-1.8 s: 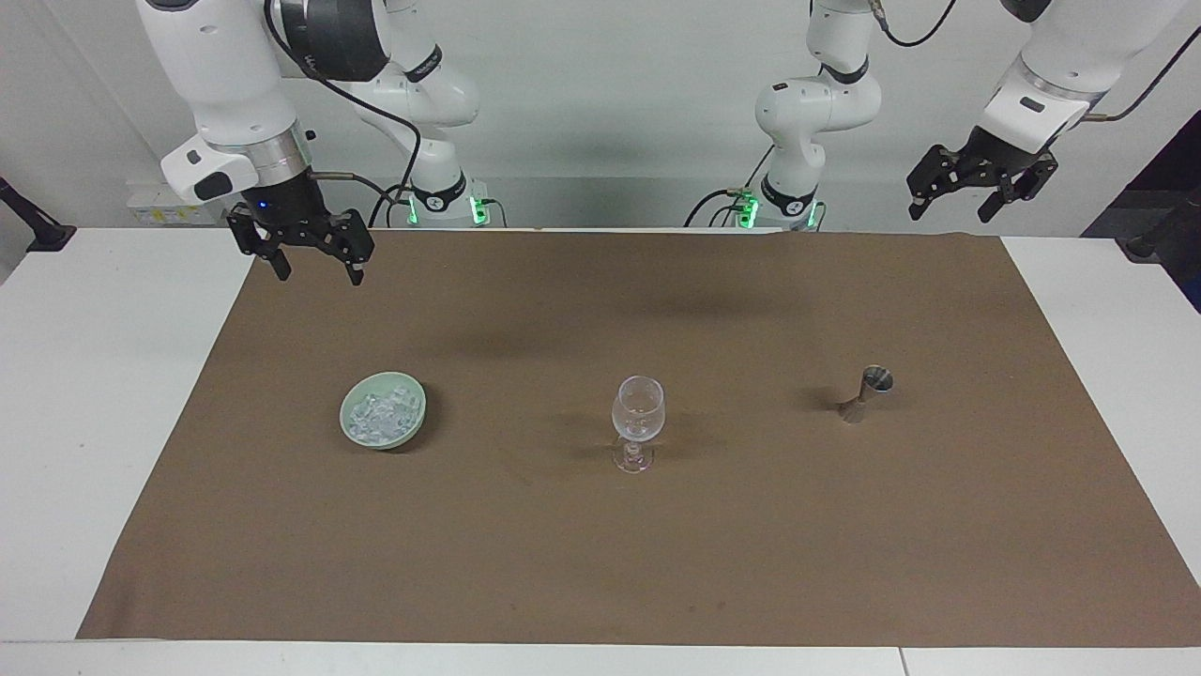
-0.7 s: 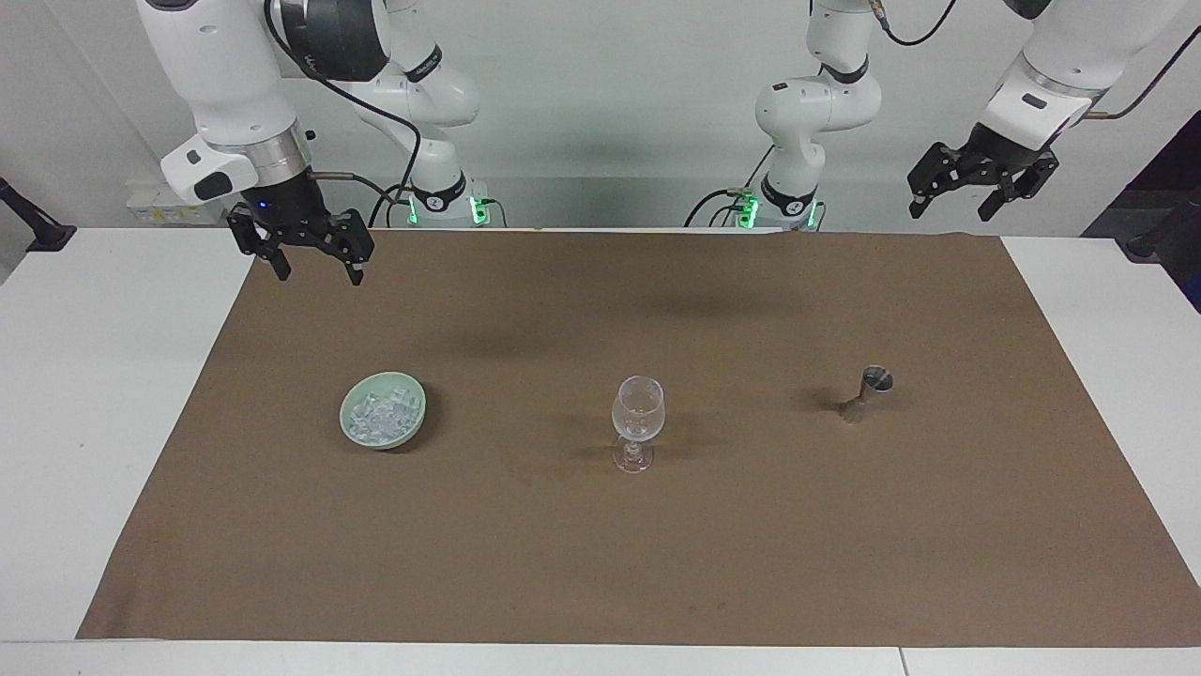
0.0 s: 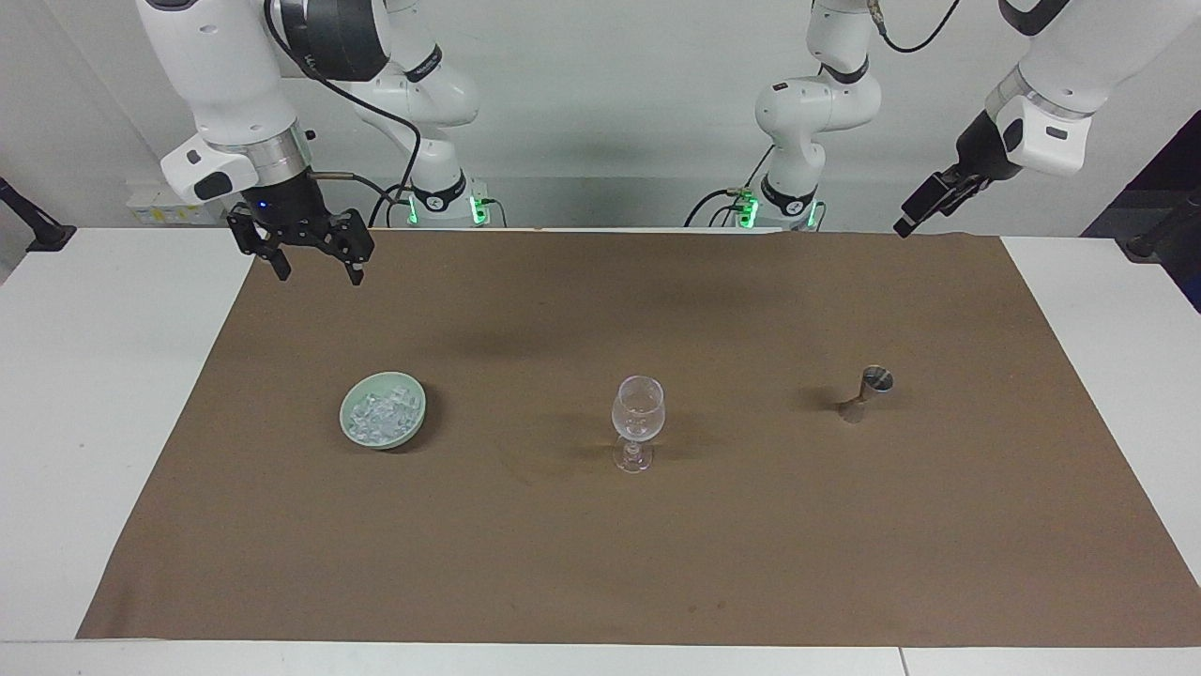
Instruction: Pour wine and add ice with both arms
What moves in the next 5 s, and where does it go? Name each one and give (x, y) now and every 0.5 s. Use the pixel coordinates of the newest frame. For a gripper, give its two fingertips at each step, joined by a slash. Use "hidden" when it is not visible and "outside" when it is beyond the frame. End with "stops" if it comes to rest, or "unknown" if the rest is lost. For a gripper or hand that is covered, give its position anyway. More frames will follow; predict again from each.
right gripper: (897, 231)/(906, 237) (910, 234)/(920, 262) (920, 239)/(931, 287) (916, 256)/(936, 309) (927, 285)/(953, 341) (919, 319)/(943, 373) (905, 343)/(929, 394) (886, 360)/(908, 410) (873, 370)/(893, 420) (868, 372)/(887, 422) (851, 373)/(873, 422)

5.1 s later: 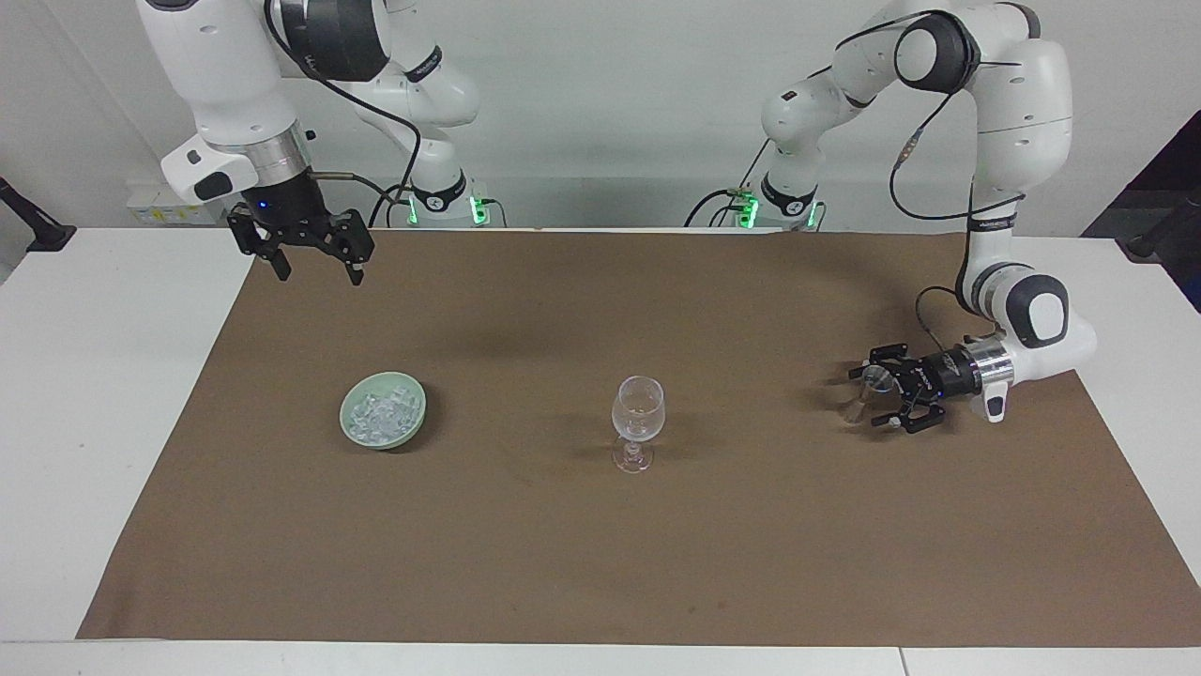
metal jigger: (867, 394) (867, 394) (867, 394) (867, 394) (866, 394) (865, 394) (865, 394) (865, 391) (863, 381) (848, 374) (799, 376)
right gripper: (848, 374)/(871, 422) (846, 374)/(869, 422) (845, 376)/(865, 420) (847, 380)/(863, 416) (849, 385)/(860, 409) (850, 389)/(858, 404) (850, 390)/(858, 403) (850, 387)/(857, 401) (848, 379)/(855, 392) (832, 374)/(840, 388) (782, 377)/(789, 392)

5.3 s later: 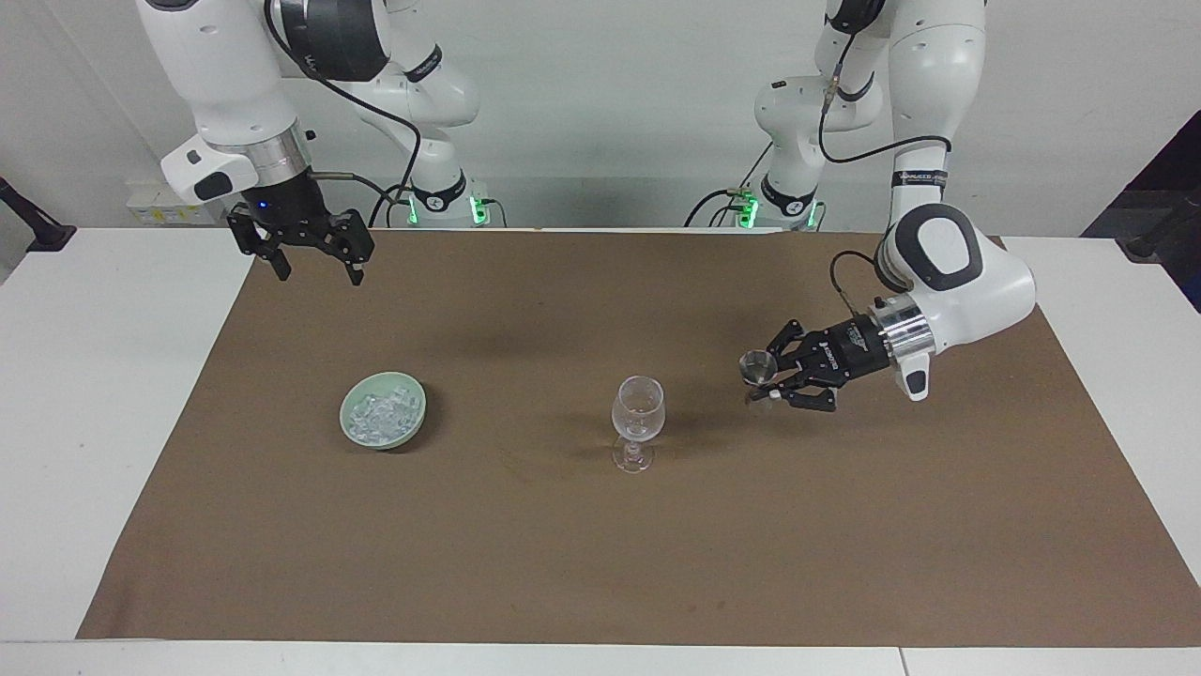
metal jigger: (758, 377) (718, 377) (685, 379) (679, 381) (683, 384) (684, 388) stops
right gripper: (741, 381)/(749, 396) (706, 381)/(712, 396) (677, 381)/(682, 396) (674, 381)/(676, 397) (677, 382)/(679, 399) (678, 386)/(679, 403) stops

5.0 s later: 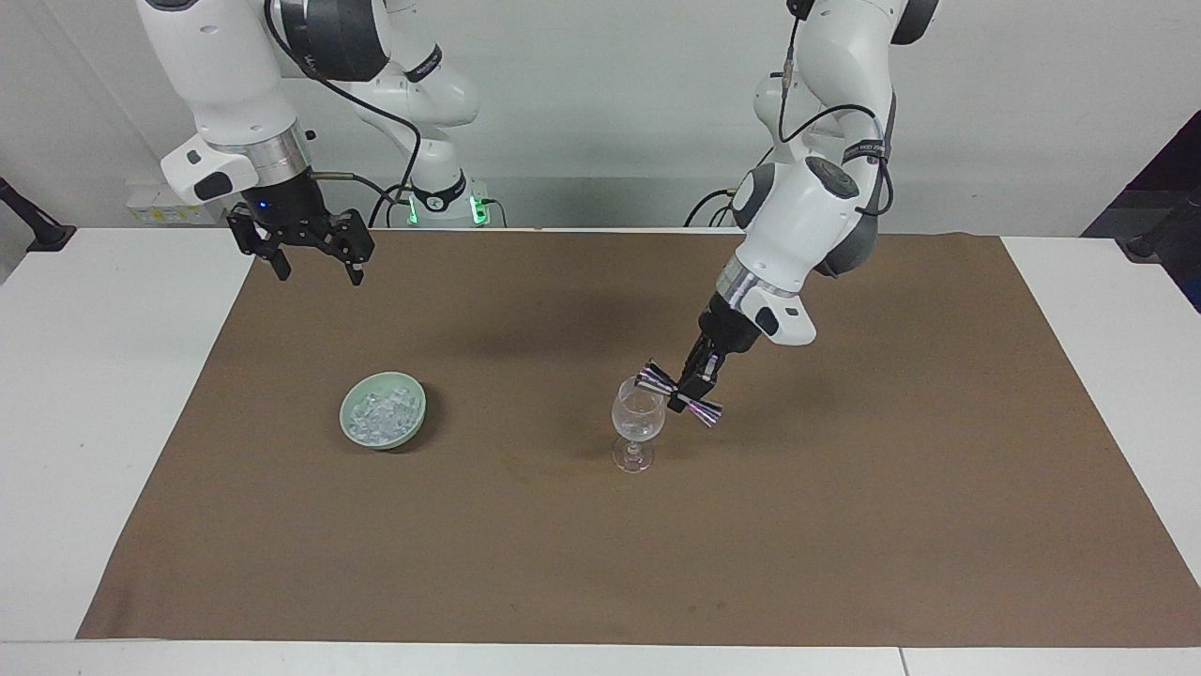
metal jigger: (679, 394) (681, 395) (688, 397) (689, 396) (684, 391) (679, 388) (676, 386) (675, 384) (672, 383) (703, 395) (765, 419)
right gripper: (677, 392)/(674, 409) (679, 393)/(677, 410) (687, 396)/(684, 413) (687, 395)/(684, 412) (682, 391)/(678, 407) (678, 388)/(674, 405) (676, 386)/(672, 403) (675, 384)/(671, 401) (672, 383)/(668, 400) (700, 397)/(704, 414) (763, 414)/(776, 431)

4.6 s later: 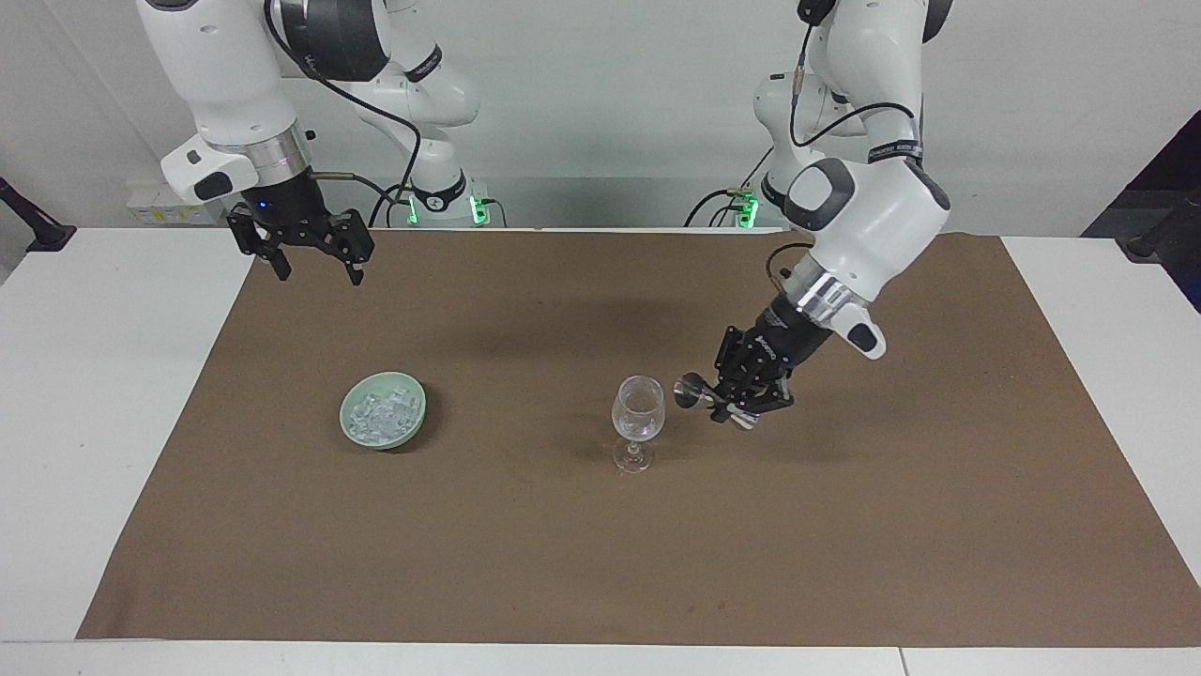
metal jigger: (715, 400) (784, 426) (813, 422) (829, 401) (854, 397) (872, 404) stops
left gripper: (283, 280)/(357, 285) (283, 280)/(357, 285) (283, 280)/(357, 285) (283, 280)/(357, 285) (283, 280)/(357, 285) (283, 280)/(357, 285) (283, 280)/(357, 285) (283, 280)/(357, 285) (279, 281)/(352, 285) (285, 309)/(357, 313) (313, 358)/(380, 362)
right gripper: (711, 402)/(717, 419) (782, 418)/(797, 435) (813, 413)/(828, 433) (824, 400)/(831, 417) (844, 397)/(851, 411) (861, 404)/(868, 418) (865, 410)/(874, 422) (862, 411)/(873, 422) (857, 404)/(878, 428) (853, 393)/(889, 432) (877, 383)/(914, 430)

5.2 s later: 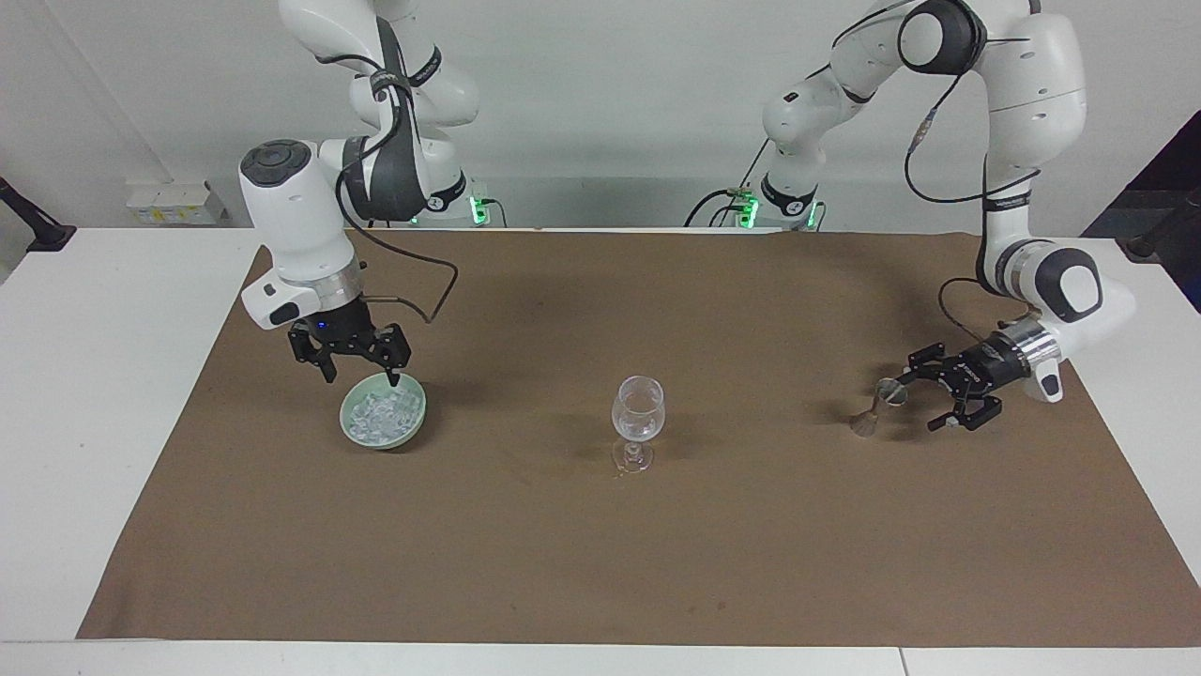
clear ice cube: (381, 411) (381, 411) (381, 411) (381, 411) (381, 411) (377, 413) (369, 416) (358, 410) (358, 396) (400, 366) (478, 336)
left gripper: (330, 381)/(394, 385) (349, 398)/(407, 402) (356, 406)/(406, 410) (358, 411)/(403, 413) (360, 411)/(400, 415) (366, 417)/(390, 419) (358, 420)/(382, 421) (347, 414)/(371, 416) (347, 399)/(371, 401) (388, 369)/(413, 372) (467, 340)/(491, 343)
right gripper: (895, 379)/(929, 428) (965, 377)/(983, 415) (983, 385)/(993, 403) (959, 372)/(968, 383) (907, 334)/(970, 336) (919, 274)/(989, 276) (915, 249)/(985, 251) (908, 237)/(978, 240) (914, 237)/(983, 240) stops

